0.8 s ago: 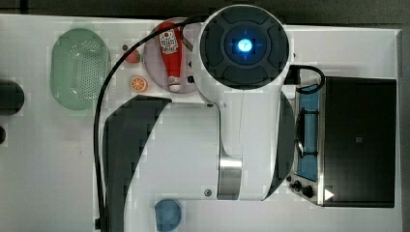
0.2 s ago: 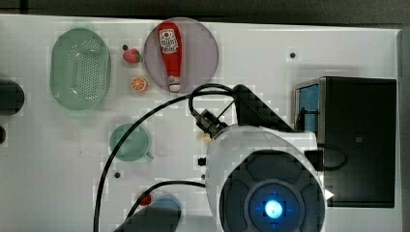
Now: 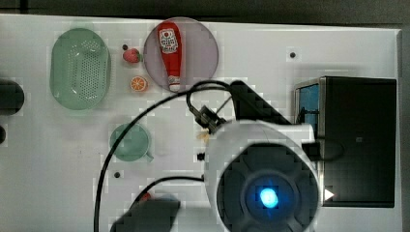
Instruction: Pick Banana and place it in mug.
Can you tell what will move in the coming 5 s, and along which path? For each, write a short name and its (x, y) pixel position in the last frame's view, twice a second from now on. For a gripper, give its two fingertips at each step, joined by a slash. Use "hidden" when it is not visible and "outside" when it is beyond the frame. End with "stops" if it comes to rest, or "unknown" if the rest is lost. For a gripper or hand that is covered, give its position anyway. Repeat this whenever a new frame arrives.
peeled yellow toy banana: (210, 135) hidden hidden hidden (208, 135) (219, 128) (225, 122) (201, 126) (142, 138) hidden hidden
gripper: (245, 143)/(210, 117) (234, 128)/(201, 120) (227, 135)/(200, 141) (232, 132)/(207, 139) (221, 140)/(206, 146) (222, 134)/(213, 138) (245, 116)/(230, 119) (212, 123)/(196, 124) (138, 149)/(124, 149) (108, 148)/(94, 146) (142, 155)/(124, 148)

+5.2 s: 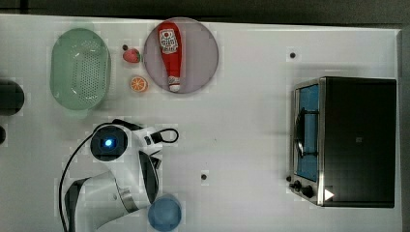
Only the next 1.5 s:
gripper: (150, 162)/(125, 153) (144, 146)/(115, 134) (186, 134)/(153, 110) (288, 154)/(258, 115)

